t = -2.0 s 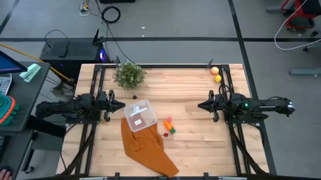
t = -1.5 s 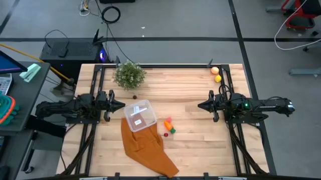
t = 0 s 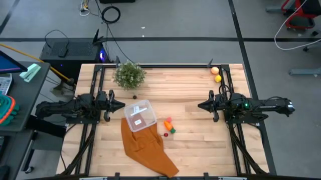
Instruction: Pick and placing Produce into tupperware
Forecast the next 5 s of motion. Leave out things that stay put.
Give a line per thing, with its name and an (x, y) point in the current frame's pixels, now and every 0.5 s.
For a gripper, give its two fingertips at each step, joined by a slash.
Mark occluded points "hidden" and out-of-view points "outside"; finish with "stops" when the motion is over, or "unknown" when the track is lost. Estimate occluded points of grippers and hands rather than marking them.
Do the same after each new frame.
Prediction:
robot's left gripper: (125, 105)/(125, 106) (125, 105)/(125, 106) (125, 105)/(125, 106) (125, 105)/(125, 106) (125, 102)/(125, 102) (122, 94)/(122, 94) (108, 81)/(108, 82) (100, 70)/(99, 71) (115, 66)/(115, 66) (131, 63)/(131, 63) (134, 64)/(134, 64)
robot's right gripper: (197, 106)/(197, 106) (197, 106)/(197, 106) (197, 106)/(197, 106) (197, 106)/(197, 106) (197, 106)/(197, 106) (198, 105)/(198, 105) (208, 85)/(208, 85) (222, 67)/(222, 67) (218, 54)/(222, 53) (218, 57)/(223, 56) (208, 63)/(213, 61)

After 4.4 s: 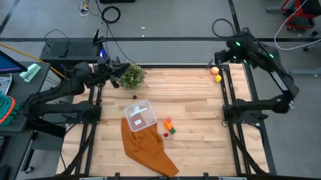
robot's left gripper: (129, 64)/(129, 64) (134, 64)/(134, 64) (134, 65)/(134, 66) (134, 65)/(134, 66) (134, 65)/(134, 66) (134, 66)/(134, 66) (134, 66)/(135, 67) (134, 67)/(135, 68) (134, 66)/(134, 67) (134, 68)/(134, 68) (134, 68)/(134, 69)
robot's right gripper: (219, 55)/(224, 54) (212, 60)/(217, 59) (188, 73)/(192, 70) (197, 58)/(202, 56) (206, 62)/(214, 62) (207, 67)/(215, 66) (200, 75)/(208, 73) (194, 88)/(203, 87) (169, 96)/(176, 95) (173, 82)/(181, 80) (195, 85)/(201, 81)

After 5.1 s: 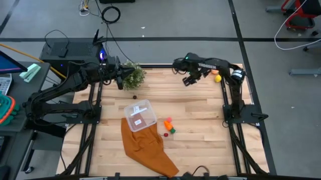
robot's right gripper: (197, 82)/(204, 78) (211, 80)/(218, 79) (211, 84)/(218, 85) (212, 78)/(222, 79) (213, 75)/(222, 78) (213, 80)/(223, 83) (214, 79)/(222, 82) (213, 77)/(221, 79) (213, 77)/(220, 80) (214, 78)/(218, 79) (210, 78)/(214, 79)

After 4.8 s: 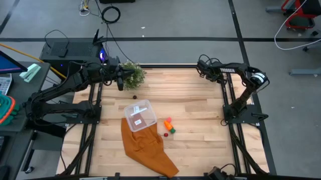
yellow lemon: hidden hidden hidden hidden hidden (151, 101) (133, 100) (125, 102) (123, 98) (129, 101) (134, 113)
robot's left gripper: (134, 70)/(134, 71) (134, 70)/(134, 71) (134, 70)/(134, 71) (135, 74)/(136, 74) (138, 90)/(138, 91) (128, 92)/(128, 93) (109, 88)/(108, 89) (100, 87)/(100, 88) (90, 85)/(89, 86) stops
robot's right gripper: (213, 78)/(217, 79) (204, 77)/(208, 78) (191, 79)/(194, 80) (177, 86)/(179, 86) (172, 98)/(173, 97) (151, 105)/(153, 102) (134, 103)/(136, 100) (126, 106)/(128, 103) (123, 101)/(125, 98) (133, 105)/(134, 101) (136, 117)/(137, 113)

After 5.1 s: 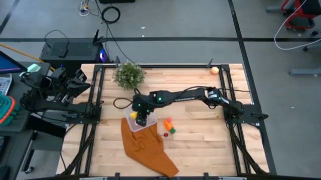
yellow lemon: (134, 116) (142, 114) (143, 116) hidden hidden hidden hidden hidden hidden hidden hidden
robot's right gripper: (137, 118)/(138, 114) (145, 118)/(146, 113) (147, 119)/(148, 114) (146, 121)/(146, 117) (147, 120)/(145, 116) (147, 121)/(146, 116) (147, 121)/(146, 116) (147, 121)/(146, 116) (147, 122)/(146, 116) (147, 121)/(146, 115) (148, 115)/(147, 109)

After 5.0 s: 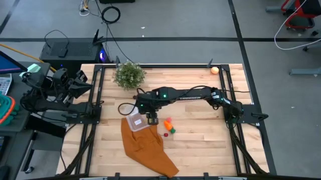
robot's right gripper: (148, 115)/(147, 109) (160, 103)/(162, 97) (169, 84)/(172, 79) (189, 103)/(193, 98) (201, 104)/(205, 100) (194, 83)/(200, 79) (198, 74)/(205, 71) (198, 73)/(205, 71) (202, 69)/(213, 67) (208, 68)/(219, 68) (207, 70)/(217, 70)

